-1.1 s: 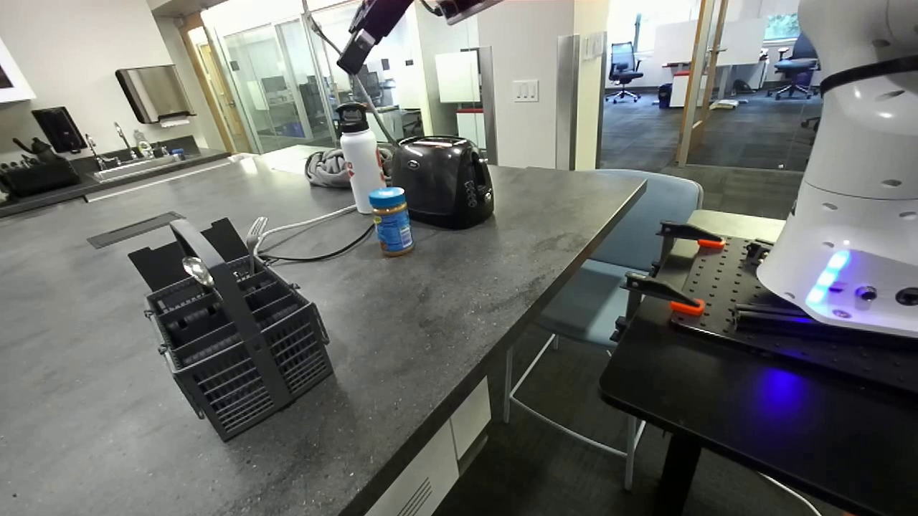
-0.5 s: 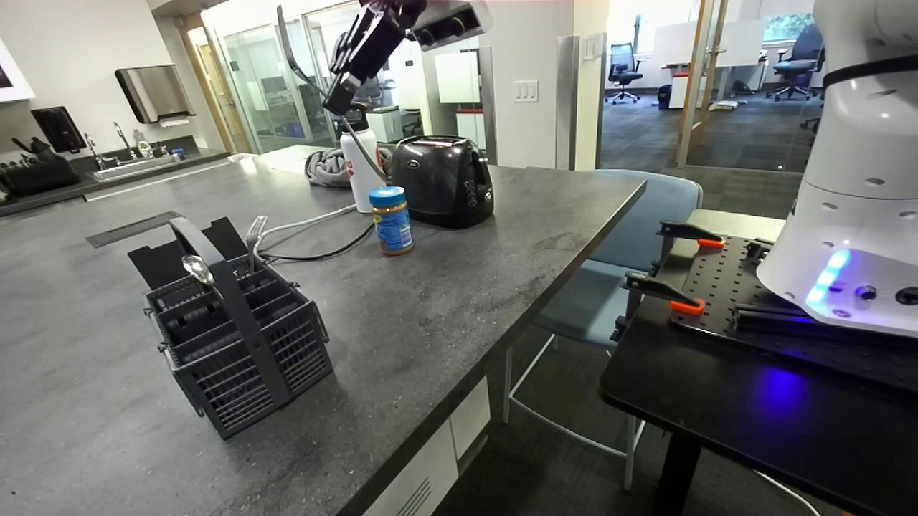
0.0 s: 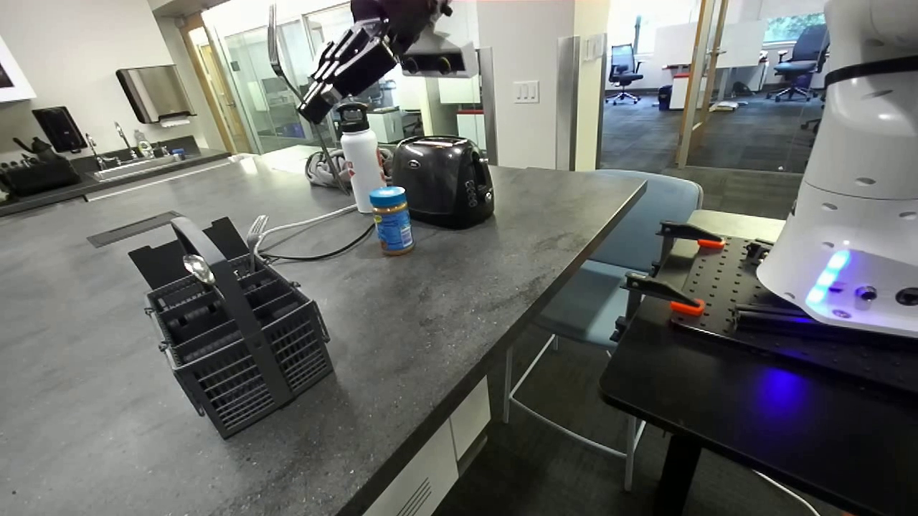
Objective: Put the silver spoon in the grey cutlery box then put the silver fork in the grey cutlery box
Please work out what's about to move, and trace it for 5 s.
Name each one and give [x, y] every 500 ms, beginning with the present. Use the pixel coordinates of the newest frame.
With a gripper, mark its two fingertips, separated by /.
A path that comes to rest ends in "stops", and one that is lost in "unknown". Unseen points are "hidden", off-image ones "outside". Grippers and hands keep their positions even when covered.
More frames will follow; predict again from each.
silver fork: [306, 105] [288, 149] [264, 173] [249, 199] [244, 223] [239, 221] [233, 218] [232, 217] [231, 219] [225, 247] [219, 276]
gripper: [308, 118]/[310, 119] [291, 162]/[293, 163] [265, 182]/[267, 183] [251, 209]/[253, 211] [249, 231]/[250, 233] [246, 232]/[247, 233] [239, 232]/[240, 233] [229, 220]/[231, 221] [237, 223]/[238, 225] [242, 235]/[247, 241] [224, 202]/[238, 220]

